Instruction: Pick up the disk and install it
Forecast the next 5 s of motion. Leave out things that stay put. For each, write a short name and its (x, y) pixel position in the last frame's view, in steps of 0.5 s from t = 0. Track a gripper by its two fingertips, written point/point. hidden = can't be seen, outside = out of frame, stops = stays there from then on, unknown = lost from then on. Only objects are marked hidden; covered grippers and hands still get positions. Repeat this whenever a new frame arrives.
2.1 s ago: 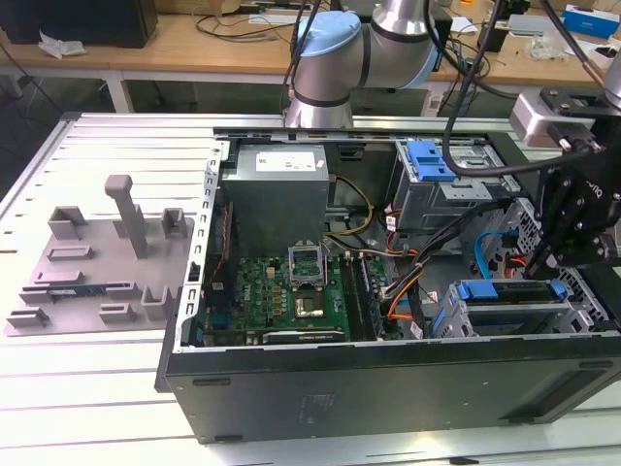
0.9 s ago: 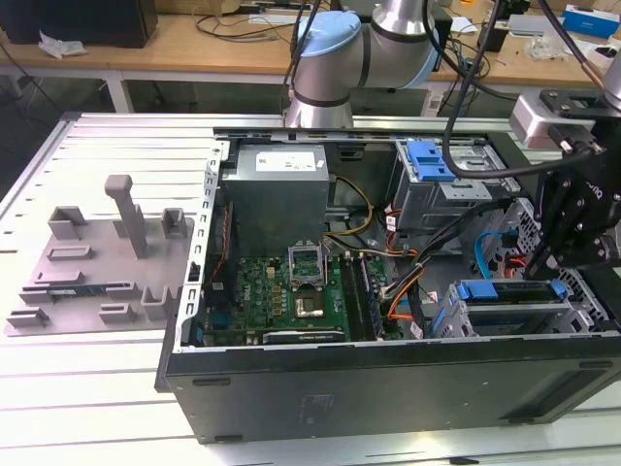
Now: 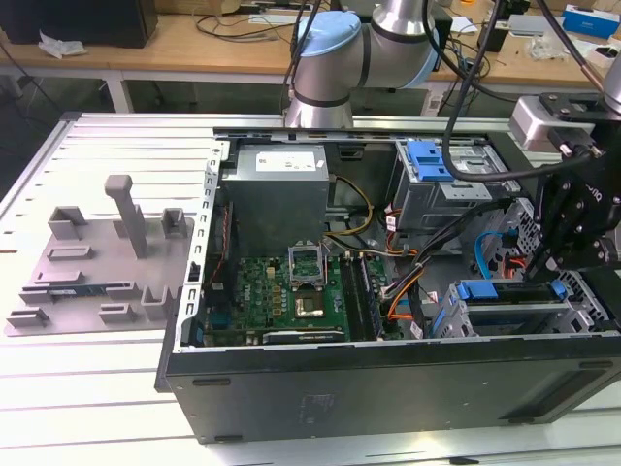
gripper: (535, 270)/(538, 275) (536, 271)/(538, 276) (536, 272)/(538, 277) (535, 273)/(537, 278) (534, 274)/(536, 279) (533, 275)/(536, 280) (533, 275)/(535, 280) (532, 277)/(534, 282) (532, 277)/(534, 282) (530, 279)/(533, 284) (537, 251)/(552, 281)

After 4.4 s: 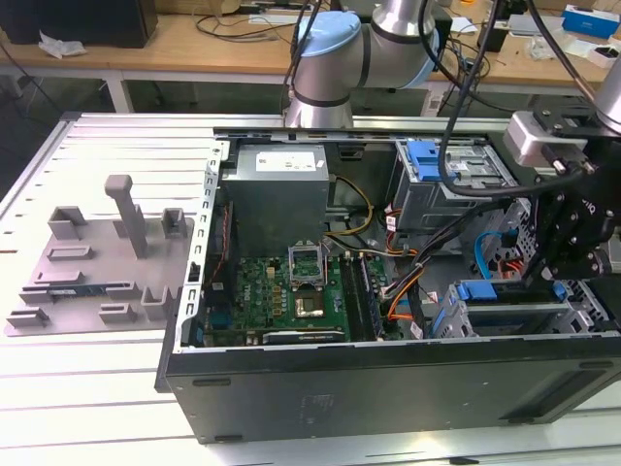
gripper: (531, 279)/(533, 284) (536, 261)/(546, 281) (538, 242)/(559, 281) (539, 242)/(559, 281) (539, 241)/(560, 280) (539, 241)/(560, 280) (539, 235)/(560, 274) (525, 222)/(545, 255) (513, 215)/(532, 244) (508, 221)/(517, 234) (513, 229)/(523, 241)

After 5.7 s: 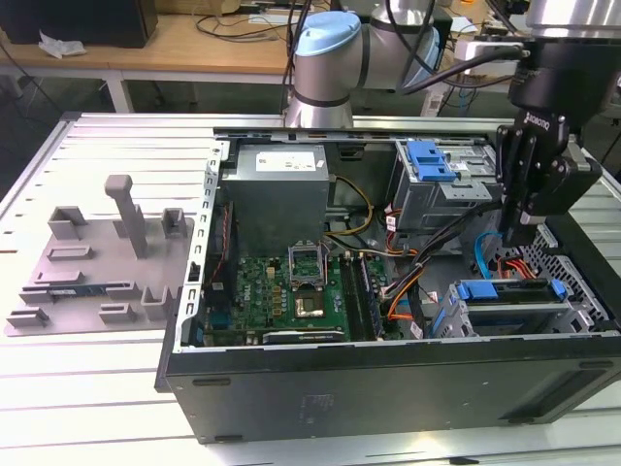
gripper: (507, 230)/(517, 242) (506, 232)/(516, 243) (505, 234)/(515, 245) (505, 239)/(511, 246) (506, 242)/(509, 245) (510, 247)/(513, 251) (512, 252)/(515, 256) stops

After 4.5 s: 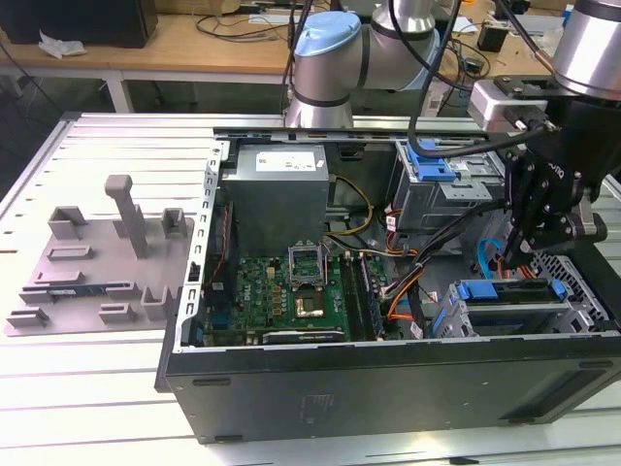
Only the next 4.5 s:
gripper: (512, 256)/(514, 260) (512, 257)/(515, 261) (514, 259)/(516, 264) (514, 260)/(516, 264) (518, 267)/(520, 272) (518, 270)/(520, 275) stops

